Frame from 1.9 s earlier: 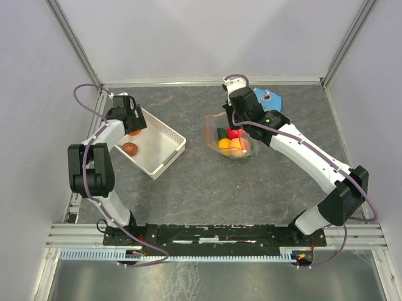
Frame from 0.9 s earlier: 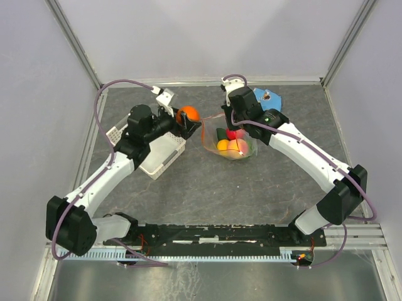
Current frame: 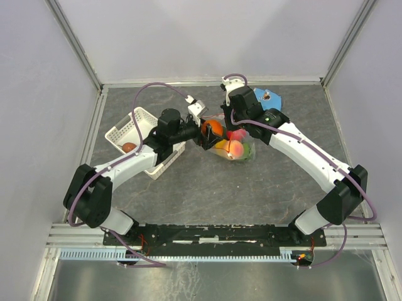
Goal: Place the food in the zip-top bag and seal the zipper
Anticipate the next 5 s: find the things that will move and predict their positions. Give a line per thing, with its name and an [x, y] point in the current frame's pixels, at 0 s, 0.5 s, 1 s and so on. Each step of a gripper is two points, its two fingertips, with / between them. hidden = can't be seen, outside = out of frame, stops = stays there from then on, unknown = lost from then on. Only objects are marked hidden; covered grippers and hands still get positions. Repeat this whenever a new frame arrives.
clear zip-top bag: [229, 138] [229, 139] [227, 139] [228, 139] [226, 138] [220, 137] [216, 136] [219, 136] stops
orange: [212, 129] [214, 128] [215, 141] [215, 143] [215, 142] [212, 133] [208, 126] [212, 127] stops
peach: [234, 149] [233, 149] [235, 150] [235, 150] [236, 149] [228, 151] [221, 152] [227, 152] stops
yellow lemon: [222, 147] [222, 146] [223, 148] [224, 149] [223, 147] [212, 147] [204, 145] [209, 147] stops
red apple: [236, 135] [236, 135] [237, 136] [237, 136] [235, 134] [227, 138] [220, 139] [227, 139] stops
bright green fruit: [244, 150] [243, 151] [244, 151] [244, 151] [243, 153] [226, 159] [213, 161] [221, 162] [224, 162] stops
robot's left gripper: [212, 125]/[222, 137] [211, 123]/[224, 134] [206, 123]/[222, 132] [191, 133]/[206, 136] [200, 138]/[200, 138] [207, 127]/[207, 127] [203, 123]/[203, 123] [198, 124]/[202, 124] [180, 117]/[194, 118] [138, 134]/[155, 133] [126, 147]/[143, 147]
robot's right gripper: [227, 121]/[227, 121] [227, 121]/[227, 121] [227, 121]/[227, 121] [227, 121]/[227, 121] [231, 119]/[231, 119] [238, 120]/[238, 120] [238, 120]/[238, 120] [238, 118]/[238, 118] stops

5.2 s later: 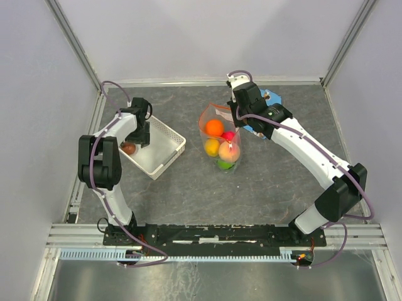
brown round fruit: [128, 147] [133, 150] [140, 146] [161, 121] [204, 108] [219, 113] [214, 128] [211, 137] [210, 141] stops
robot's left gripper: [123, 146]/[141, 147] [125, 149]/[138, 149] [133, 146]/[146, 145] [153, 115]/[167, 114] [201, 102]/[212, 108] [218, 106]/[229, 113] [214, 120]/[227, 126] [206, 122]/[221, 129] [188, 119]/[204, 123] [200, 121]/[200, 121] [198, 121]/[198, 121]
robot's right gripper: [237, 117]/[237, 117] [238, 116]/[238, 116] [238, 117]/[238, 117] [236, 117]/[236, 117] [234, 119]/[234, 119] [234, 119]/[234, 119] [234, 119]/[234, 119] [233, 119]/[233, 119] [233, 119]/[233, 119] [232, 121]/[232, 121] [229, 127]/[243, 119]

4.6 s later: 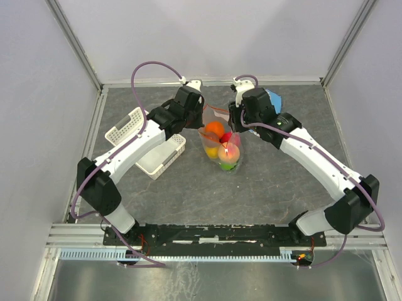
clear zip-top bag: [220, 137] [215, 135] [211, 136] [211, 136] [210, 138] [209, 144] [211, 147] [211, 148] stops
orange: [215, 130] [205, 129] [202, 130] [201, 131] [199, 134] [194, 142] [194, 145] [194, 146] [194, 147] [194, 148] [196, 150]
brown round fruit: [211, 139] [206, 139] [204, 139] [205, 139] [205, 141] [206, 144] [207, 146] [208, 147] stops
peach: [229, 153] [223, 148] [221, 148] [221, 148] [221, 149] [223, 152] [224, 154] stops
yellow lemon: [212, 150] [207, 149] [204, 150] [204, 150] [204, 153] [204, 158] [206, 160] [206, 161] [206, 161] [207, 162] [209, 163]
red apple: [229, 140] [221, 136] [217, 135] [217, 135] [216, 137] [216, 142] [217, 143] [217, 145] [217, 146] [218, 146] hidden
bright green fruit: [229, 163] [222, 160] [220, 160] [221, 160] [222, 161] [222, 165] [225, 166] [225, 167] [225, 167] [226, 167] [228, 167]
robot's left gripper: [201, 121]/[201, 121] [196, 119]/[196, 119] [194, 123]/[194, 123] [194, 124]/[194, 124] [191, 122]/[191, 122] [183, 101]/[199, 105] [213, 117]/[219, 137] [227, 137]/[225, 151] [229, 146]/[228, 148] [223, 146]/[223, 147] [216, 141]/[216, 142]
robot's right gripper: [230, 122]/[235, 120] [230, 136]/[243, 126] [227, 159]/[236, 146] [220, 149]/[226, 141] [225, 146]/[225, 146] [225, 144]/[225, 144] [226, 145]/[226, 145] [225, 147]/[225, 147] [224, 148]/[224, 148] [226, 148]/[226, 148] [231, 144]/[231, 144]

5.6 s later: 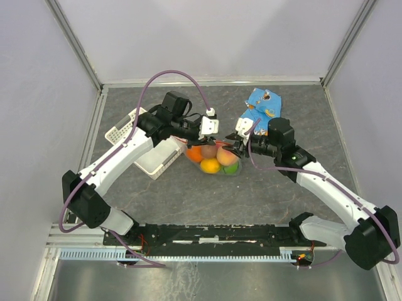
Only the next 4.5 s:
clear zip-top bag: [212, 154] [216, 153] [224, 149] [230, 144] [231, 137] [231, 141] [228, 157] [226, 177] [231, 196] [231, 196]
orange: [196, 153] [201, 157] [209, 154] [217, 149] [218, 143] [217, 146] [214, 163] [210, 184] [213, 199] [212, 199]
brown round fruit: [209, 150] [214, 149] [223, 145] [231, 139] [232, 133] [231, 137] [229, 156] [225, 172] hidden hidden
peach: [227, 156] [232, 150] [241, 143] [248, 138] [249, 131] [248, 135] [246, 152] [243, 172] [245, 185] [244, 184]
yellow lemon: [210, 165] [218, 164] [228, 160] [236, 154] [236, 148] [236, 152] [233, 168] [228, 184] [227, 190] [227, 190]
red apple: hidden hidden hidden hidden hidden hidden hidden [222, 164] [220, 177] [219, 177]
bright green fruit: [231, 167] [238, 162] [246, 155] [253, 150] [253, 144] [252, 147] hidden hidden [237, 168] [236, 168]
dark green avocado: hidden hidden hidden [224, 154] [222, 151] hidden hidden hidden [206, 181] [205, 181]
robot's left gripper: [216, 143]/[215, 143] [214, 140]/[214, 141] [207, 139]/[207, 140] [198, 137]/[198, 138] [195, 130]/[196, 131] [196, 123]/[196, 124] [194, 161]/[194, 162] [175, 158]/[182, 169] [134, 142]/[156, 149] [117, 145]/[140, 145]
robot's right gripper: [223, 147]/[225, 138] [225, 139]/[225, 139] [239, 130]/[239, 130] [255, 122]/[255, 122] [255, 121]/[255, 121] [252, 111]/[252, 111] [258, 153]/[259, 153] [263, 166]/[280, 159] [294, 158]/[318, 162] [301, 159]/[324, 165]

